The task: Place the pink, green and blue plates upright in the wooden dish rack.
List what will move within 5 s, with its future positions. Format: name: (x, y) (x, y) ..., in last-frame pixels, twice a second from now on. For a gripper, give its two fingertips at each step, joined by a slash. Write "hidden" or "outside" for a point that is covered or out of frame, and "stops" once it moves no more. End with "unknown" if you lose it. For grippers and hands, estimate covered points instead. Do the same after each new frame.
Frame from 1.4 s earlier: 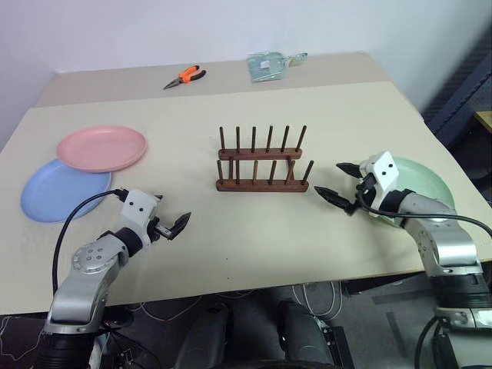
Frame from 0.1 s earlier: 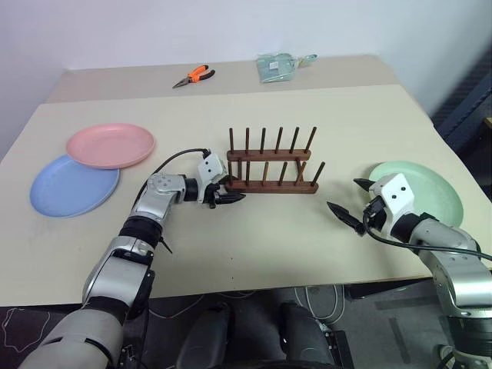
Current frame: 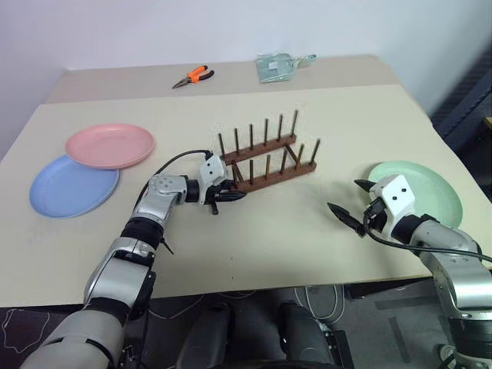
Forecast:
wooden dish rack: (268, 157) (268, 172) (269, 186) (270, 192) (274, 193) (278, 194) (275, 179) (270, 175) stops
pink plate: (110, 145) (106, 148) (102, 150) (102, 150) (106, 148) (111, 146) (108, 149) (102, 151) stops
green plate: (415, 197) (410, 195) (406, 194) (405, 194) (410, 196) (414, 198) (410, 196) stops
blue plate: (75, 183) (70, 186) (66, 189) (66, 189) (71, 186) (75, 184) (73, 186) (67, 189) stops
left gripper: (238, 183)/(248, 194) (230, 192)/(240, 211) (221, 202)/(232, 228) (217, 213)/(227, 237) (229, 227)/(233, 239) (244, 237)/(244, 240) (248, 212)/(248, 215) (231, 207)/(236, 214) (176, 185)/(197, 193) (85, 171)/(126, 171) (40, 169)/(85, 162)
right gripper: (327, 202)/(354, 181) (327, 205)/(354, 183) (328, 207)/(354, 185) (329, 211)/(349, 193) (330, 219)/(339, 209) (325, 224)/(326, 221) (312, 207)/(313, 205) (306, 206)/(313, 194) (293, 215)/(304, 191) (286, 222)/(298, 192) (286, 222)/(297, 192)

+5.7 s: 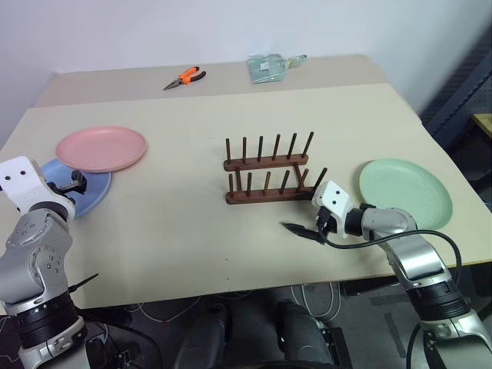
pink plate: (101, 149) (101, 149) (101, 148) (106, 146) (117, 134) (162, 95) (268, 72) (278, 85) (329, 67) (347, 95) (340, 107)
left gripper: (37, 180)/(77, 171) (32, 186)/(68, 177) (42, 178)/(75, 165) (67, 165)/(82, 156) (86, 148)/(88, 145) (124, 108)/(126, 106) (221, 79)/(224, 77) (216, 83)/(226, 81) (175, 92)/(208, 91) (236, 147)/(261, 172) (237, 156)/(259, 182)
right gripper: (281, 224)/(294, 194) (281, 221)/(294, 192) (280, 220)/(293, 191) (282, 218)/(297, 190) (288, 214)/(305, 185) (296, 192)/(315, 159) (272, 146)/(286, 103) (283, 120)/(283, 116) (322, 100)/(326, 98) (338, 115)/(342, 114) (331, 125)/(335, 124)

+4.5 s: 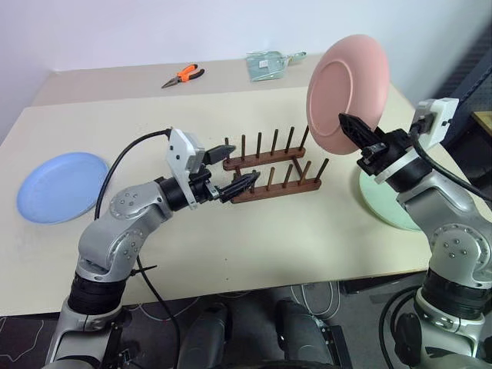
pink plate: (347, 95) (340, 107) (332, 121) (325, 136) (323, 136) (324, 136) (322, 136) stops
green plate: (406, 194) (407, 194) (408, 194) (409, 196) (409, 194) (410, 194) (416, 189) (428, 149) (392, 31) (290, 85) (283, 123)
left gripper: (236, 147)/(261, 172) (237, 156)/(259, 182) (236, 165)/(256, 191) (223, 172)/(245, 197) (195, 178)/(219, 198) (177, 192)/(202, 210) (206, 199)/(227, 222) (213, 195)/(234, 219) (213, 188)/(235, 212) (212, 191)/(234, 215) (211, 191)/(232, 215)
right gripper: (338, 115)/(342, 114) (331, 125)/(335, 124) (328, 139)/(335, 135) (337, 174)/(360, 158) (348, 210)/(373, 187) (359, 211)/(383, 191) (378, 205)/(389, 197) (402, 151)/(406, 148) (401, 11)/(406, 11) (295, 65)/(299, 63) (284, 102)/(292, 100)

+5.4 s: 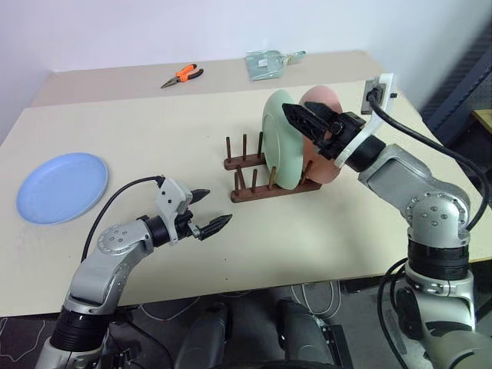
blue plate: (62, 188) (63, 188) (67, 183) (93, 159) (172, 87) (224, 80) (221, 76) (224, 73) (233, 106) (236, 126) (239, 146)
left gripper: (211, 191)/(232, 214) (84, 192)/(113, 192) (19, 209)/(41, 196) (62, 190)/(65, 186) (124, 105)/(128, 102) (170, 89)/(174, 87) (155, 119)/(170, 120) (140, 152)/(169, 158) (162, 173)/(193, 185) (171, 178)/(201, 193) (180, 184)/(208, 201)
right gripper: (282, 105)/(304, 102) (243, 145)/(260, 116) (219, 175)/(233, 129) (223, 177)/(237, 131) (221, 156)/(233, 112) (219, 146)/(217, 131) (217, 120)/(217, 118) (217, 97)/(220, 96) (224, 106)/(231, 104) (223, 110)/(237, 109) (222, 115)/(244, 113)

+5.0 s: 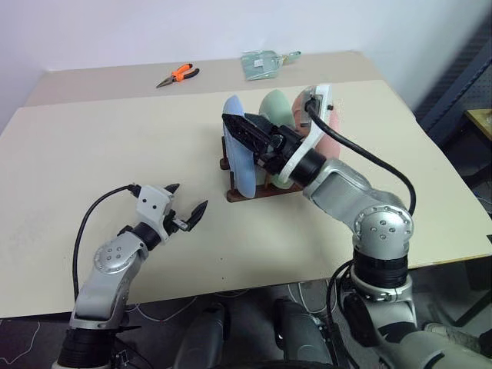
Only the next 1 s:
right gripper: (222, 115)/(244, 113) (286, 143)/(311, 133) (363, 180)/(388, 164)

